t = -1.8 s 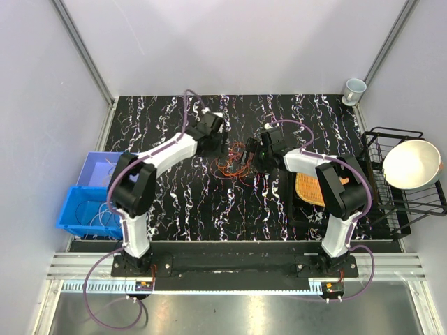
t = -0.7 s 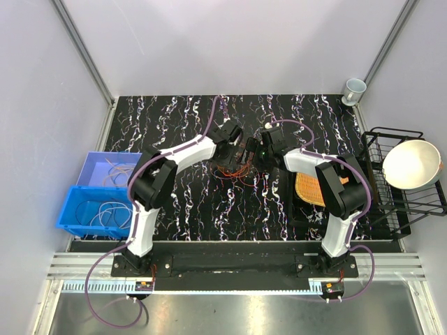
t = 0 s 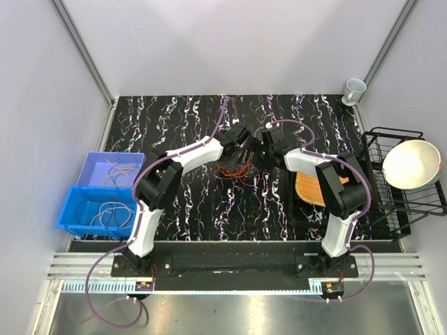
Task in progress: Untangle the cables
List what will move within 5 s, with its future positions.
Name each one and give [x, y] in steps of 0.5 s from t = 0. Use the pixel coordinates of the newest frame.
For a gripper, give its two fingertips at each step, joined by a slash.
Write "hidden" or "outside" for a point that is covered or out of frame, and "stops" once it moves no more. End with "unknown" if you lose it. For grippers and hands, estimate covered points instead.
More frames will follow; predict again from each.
orange cable: [231, 163] [231, 164] [225, 157] [220, 134] [214, 126] [211, 147] [211, 157] [213, 159] [217, 158] [223, 171] [223, 188]
robot's left gripper: [221, 163]/[228, 166] [223, 167]/[223, 167] [218, 163]/[218, 163] [216, 109]/[216, 109] [207, 139]/[207, 139] [200, 148]/[200, 148] [200, 155]/[200, 155] [202, 157]/[202, 157] [195, 159]/[211, 165] [182, 157]/[200, 166] [195, 151]/[210, 170]
robot's right gripper: [239, 163]/[255, 169] [239, 162]/[255, 169] [238, 162]/[254, 168] [238, 162]/[254, 168] [238, 162]/[254, 168] [238, 152]/[253, 158] [227, 146]/[234, 148] [214, 158]/[219, 158] [217, 156]/[217, 156] [224, 163]/[224, 163] [225, 182]/[225, 182]

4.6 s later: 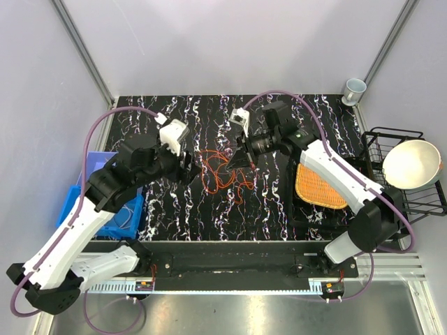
orange cable: [223, 174] [223, 191] [226, 197] [228, 201] [230, 202] [210, 177] [164, 147] [120, 145] [109, 161] [117, 175] [117, 175]
robot's left gripper: [185, 158]/[202, 169] [199, 150]/[212, 171] [216, 169]/[221, 185] [225, 187]/[227, 192] [229, 191]/[229, 191] [210, 167]/[210, 167] [156, 136]/[156, 136] [106, 135]/[106, 135] [91, 144]/[91, 144] [79, 154]/[100, 134] [104, 144]/[127, 129]
robot's right gripper: [226, 168]/[226, 168] [224, 184]/[224, 184] [228, 187]/[228, 187] [228, 188]/[228, 188] [229, 188]/[229, 188] [222, 175]/[227, 164] [222, 158]/[233, 153] [222, 162]/[234, 158] [224, 164]/[235, 160] [225, 163]/[237, 159] [228, 161]/[240, 158]

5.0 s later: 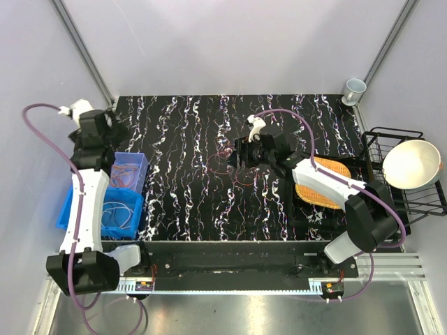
thin pink cable: [231, 163] [231, 163] [231, 163] [232, 165] [233, 166] [235, 169] [234, 172] [230, 176] [222, 177] [213, 172] [203, 165]
robot's left gripper: [99, 146]/[122, 130] [180, 149]/[204, 148] [215, 147]/[237, 151] [220, 155]/[241, 155] [224, 157]/[246, 155] [224, 161]/[245, 160] [233, 161]/[233, 161] [228, 167]/[228, 167] [223, 165]/[223, 165] [213, 154]/[213, 154] [199, 139]/[199, 139]
robot's right gripper: [227, 161]/[239, 158] [252, 152]/[266, 154] [253, 151]/[267, 154] [254, 150]/[268, 153] [255, 150]/[268, 153] [254, 151]/[268, 155] [255, 151]/[269, 155] [256, 152]/[269, 156] [255, 154]/[268, 157] stops

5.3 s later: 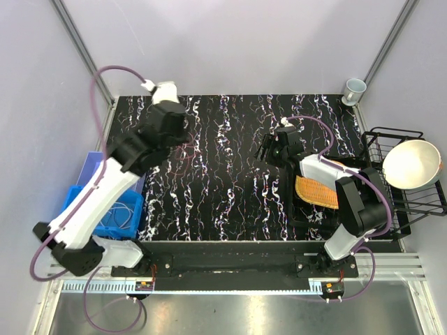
thin pink cable: [182, 151] [142, 155] hidden hidden hidden [84, 180] [102, 192] [113, 200] [116, 211] [117, 215] [117, 215]
robot's left gripper: [178, 128]/[178, 128] [126, 122]/[126, 122] [74, 138]/[74, 138] [61, 165]/[61, 165] [75, 171]/[75, 171] [87, 181]/[87, 181] [96, 193]/[96, 193] [98, 195]/[98, 195] [83, 209]/[101, 186] [88, 204]/[107, 182] [118, 186]/[139, 172]

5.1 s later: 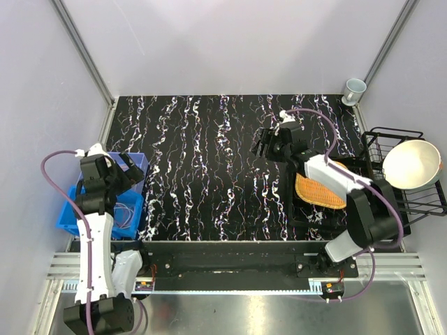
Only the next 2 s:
robot's left gripper: [120, 185]/[142, 172] [127, 181]/[149, 171] [128, 181]/[151, 171] [125, 183]/[149, 173] [126, 184]/[149, 174]
robot's right gripper: [253, 151]/[267, 154] [278, 144]/[299, 146] [294, 151]/[315, 151] [301, 158]/[323, 159] [312, 155]/[334, 158]

